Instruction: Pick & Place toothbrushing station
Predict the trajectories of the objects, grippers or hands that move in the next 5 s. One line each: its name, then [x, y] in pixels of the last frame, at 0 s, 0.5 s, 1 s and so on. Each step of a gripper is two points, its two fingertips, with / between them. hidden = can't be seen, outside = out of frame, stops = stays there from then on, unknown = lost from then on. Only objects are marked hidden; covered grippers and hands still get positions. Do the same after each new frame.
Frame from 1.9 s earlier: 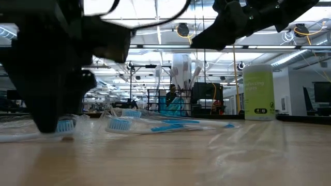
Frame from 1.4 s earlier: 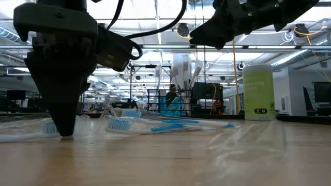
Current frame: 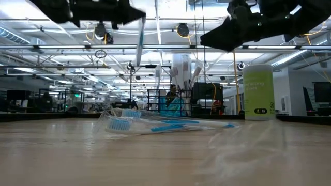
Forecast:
wrapped blue and white toothbrush: [140, 38] [148, 56] [154, 74] [156, 77] [157, 79] [158, 83] [159, 86] stops
robot's left gripper: [145, 12]/[145, 12] [152, 44]/[152, 43] [156, 53]/[157, 53] [158, 54]/[160, 52] [152, 42]/[159, 36] [157, 33]/[162, 27] [139, 60]/[130, 50] [124, 103]/[112, 102] [130, 112]/[120, 110] [143, 124]/[131, 123] [142, 121]/[139, 121]
robot's right gripper: [200, 38]/[200, 42] [205, 53]/[206, 57] [205, 53]/[206, 58] [205, 54]/[206, 58] [205, 55]/[206, 59] [205, 54]/[206, 58] [205, 54]/[206, 58] [205, 54]/[206, 59] [216, 57]/[211, 63] [213, 54]/[209, 60] [213, 54]/[209, 59]

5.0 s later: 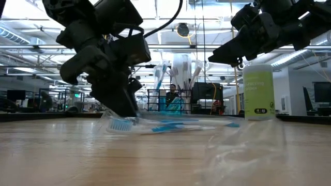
wrapped blue and white toothbrush: [181, 120] [147, 64] [86, 92] [115, 66] [128, 62] [130, 70] [137, 65] [138, 62] [136, 62] [138, 66] [139, 67]
robot's left gripper: [142, 121]/[139, 121] [129, 58]/[129, 58] [74, 81]/[74, 81] [87, 62]/[87, 62] [113, 56]/[113, 56] [117, 59]/[117, 59] [129, 51]/[128, 51] [130, 49]/[130, 49] [123, 49]/[123, 50] [128, 53]/[128, 53] [127, 52]/[127, 52]
robot's right gripper: [213, 54]/[209, 59] [213, 54]/[209, 59] [209, 59]/[207, 63] stops

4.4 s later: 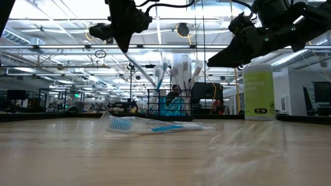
wrapped blue and white toothbrush: [138, 66] [139, 66] [140, 73] [141, 80] [141, 81] [141, 81] [141, 81] [141, 81] [141, 81] [151, 88] [150, 88]
robot's left gripper: [125, 52]/[125, 52] [127, 52]/[127, 52] [125, 55]/[125, 55] [128, 66]/[128, 66] [130, 65]/[127, 68] [134, 57]/[128, 65] [149, 45]/[148, 52] [123, 33]/[125, 34] [120, 67]/[124, 68] [136, 60]/[140, 60] [146, 50]/[149, 49]

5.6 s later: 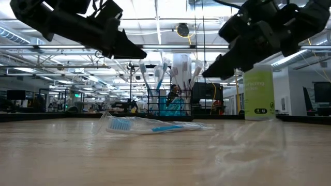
wrapped blue and white toothbrush: [153, 127] [153, 127] [154, 126] [165, 105] [188, 54] [193, 23] [193, 19] [178, 34] [159, 52] [150, 64] [153, 67]
robot's left gripper: [146, 55]/[148, 53] [143, 61]/[146, 59] [142, 64]/[145, 62] [143, 62]/[146, 61] [147, 50]/[150, 48] [168, 19]/[174, 9] [180, 4]/outside [182, 0]/outside [160, 15]/[160, 15] [153, 51]/[153, 50] [156, 43]/[156, 43]
robot's right gripper: [210, 67]/[204, 73] [199, 119]/[188, 119] [195, 138]/[191, 136] [186, 106]/[186, 106] [208, 66]/[208, 66] [206, 31]/[206, 32] [206, 35]/[206, 36] [205, 37]/[205, 38] [208, 50]/[210, 54] [209, 51]/[211, 55] [209, 53]/[211, 56]

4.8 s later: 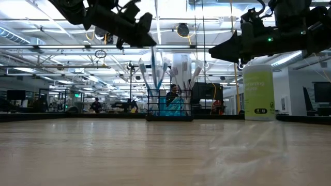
wrapped blue and white toothbrush: [154, 65] [151, 70] [150, 77] [151, 85] [151, 87] stops
robot's left gripper: [155, 45]/[156, 44] [153, 51]/[154, 51] [150, 58]/[151, 57] [156, 72]/[156, 72] [152, 75]/[158, 73] [145, 57]/[157, 50] [94, 35]/[97, 27] [86, 49]/[81, 38] [84, 53]/[76, 43] [83, 53]/[71, 43] [83, 52]/[71, 43]
robot's right gripper: [209, 52]/[211, 55] [209, 53]/[211, 56] [209, 53]/[211, 56] [209, 53]/[211, 57] [209, 53]/[211, 57] [209, 53]/[211, 57] [225, 45]/[226, 51] [244, 39]/[242, 46] [255, 35]/[250, 43] [261, 43]/[253, 51] [265, 50]/[255, 58]

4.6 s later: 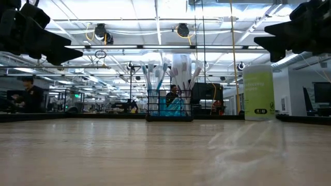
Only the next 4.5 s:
robot's right gripper: [264, 41]/[254, 50] [265, 49]/[255, 58] stops

